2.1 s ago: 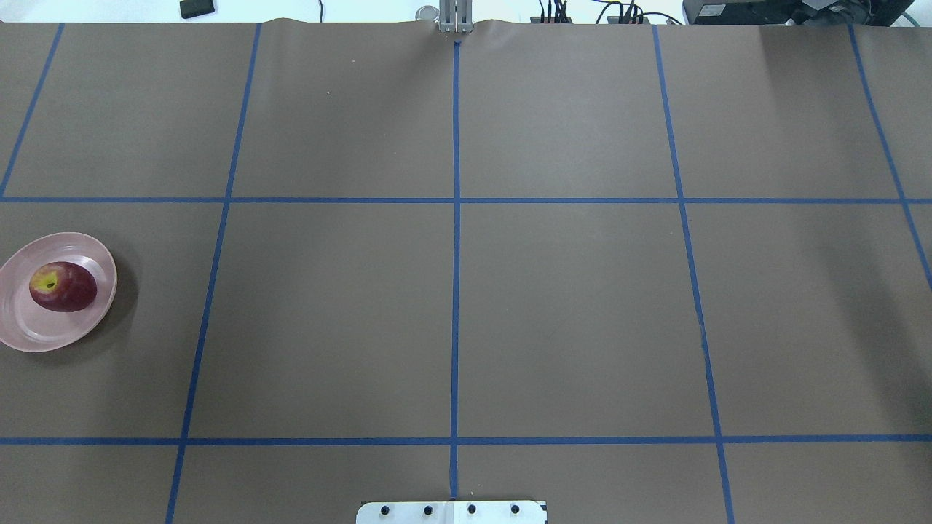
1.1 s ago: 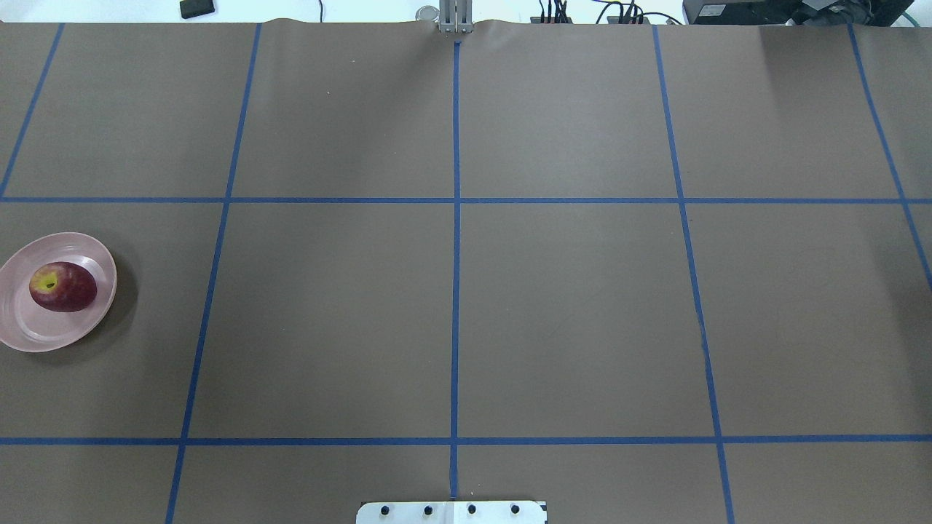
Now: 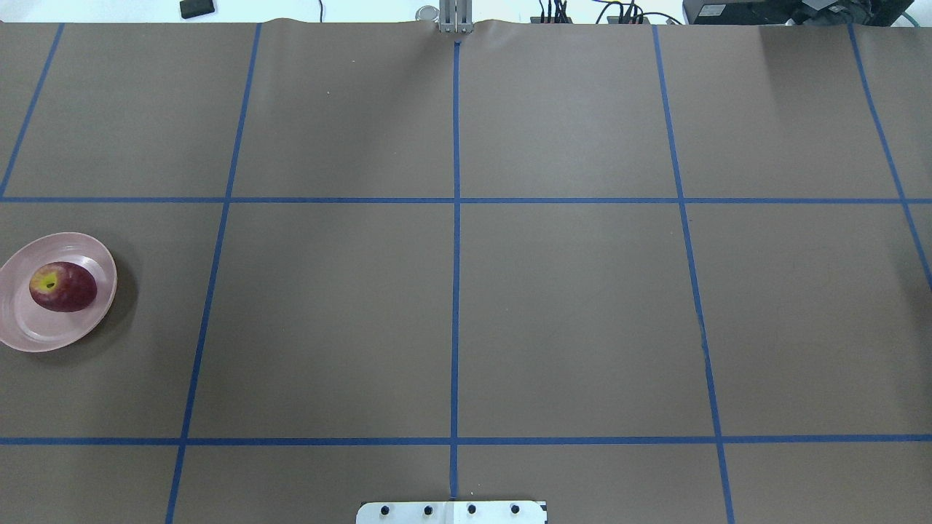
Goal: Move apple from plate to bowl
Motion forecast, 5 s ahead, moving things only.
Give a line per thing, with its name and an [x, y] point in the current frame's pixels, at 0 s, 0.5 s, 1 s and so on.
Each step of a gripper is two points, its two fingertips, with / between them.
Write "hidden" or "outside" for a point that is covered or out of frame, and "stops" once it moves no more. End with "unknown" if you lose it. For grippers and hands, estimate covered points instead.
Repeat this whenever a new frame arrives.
small pink bowl: hidden hidden hidden [920, 185] [816, 116] [691, 103] [579, 143] [468, 183] [455, 194] [455, 201] [456, 207]
robot's right gripper: outside outside outside outside [854, 118]/[855, 119] [659, 109]/[661, 110] [537, 159]/[540, 159] [492, 187]/[494, 188] [487, 203]/[489, 203] [488, 208]/[491, 208] [472, 181]/[507, 186]

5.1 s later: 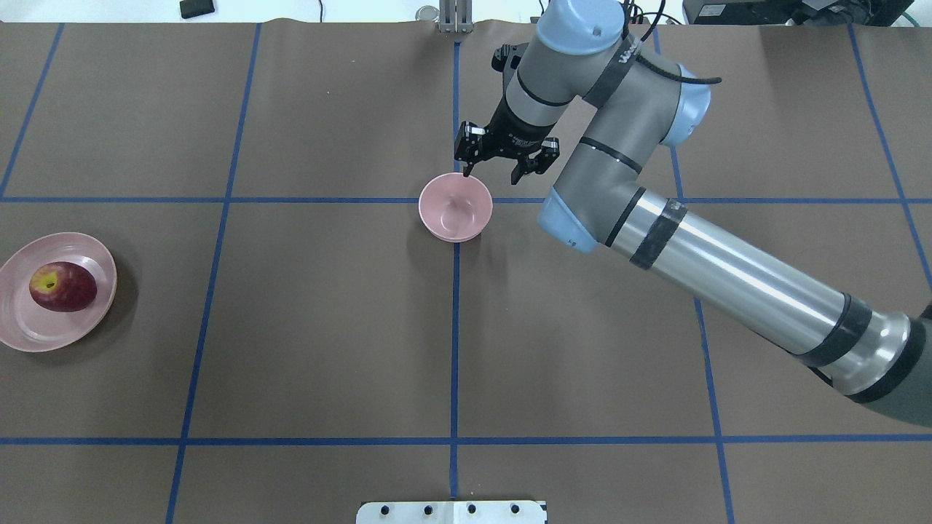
red apple: [63, 287] [63, 287] [63, 287] [63, 287] [63, 287] [63, 287] [63, 287] [63, 287] [63, 287] [65, 287] [63, 260]
robot's left gripper: outside outside outside/[23, 253] outside/[50, 245] [19, 256]/[75, 252] [23, 262]/[80, 260] [25, 269]/[82, 267] [28, 278]/[84, 276] [36, 286]/[92, 285] [45, 288]/[93, 288] [35, 264]/[88, 261]
robot's right gripper: [472, 170]/[513, 177] [517, 100]/[571, 119] [564, 94]/[617, 116] [570, 97]/[624, 119] [573, 100]/[626, 121] [575, 102]/[628, 124] stops

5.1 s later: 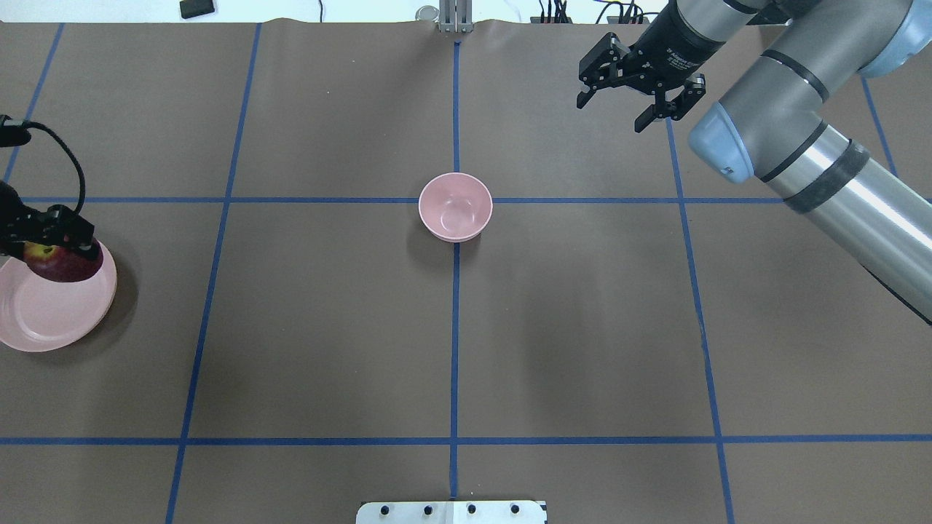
red apple: [63, 256] [223, 215] [353, 184] [420, 178] [447, 193] [451, 203] [458, 196] hidden [446, 169] [453, 173] [450, 180]
small pink bowl: [456, 207] [456, 207] [456, 207] [456, 207] [456, 207] [457, 206] [462, 201] [453, 177] [444, 183] [450, 188] [446, 193]
robot's left gripper: [44, 255]/[97, 251] [196, 201]/[250, 188] [333, 196]/[384, 179] [405, 185]/[451, 168] [426, 203]/[469, 187] [428, 214]/[469, 199] [431, 213]/[476, 196] [407, 194]/[460, 175] [248, 149]/[308, 142] [70, 124]/[132, 133] outside
robot's right gripper: [582, 105]/[635, 127] [633, 107]/[684, 125] [725, 122]/[774, 128] [820, 137]/[872, 130] [865, 157]/[919, 150] [867, 155]/[921, 148] [869, 153]/[923, 146] [883, 164]/outside [897, 165]/outside outside outside

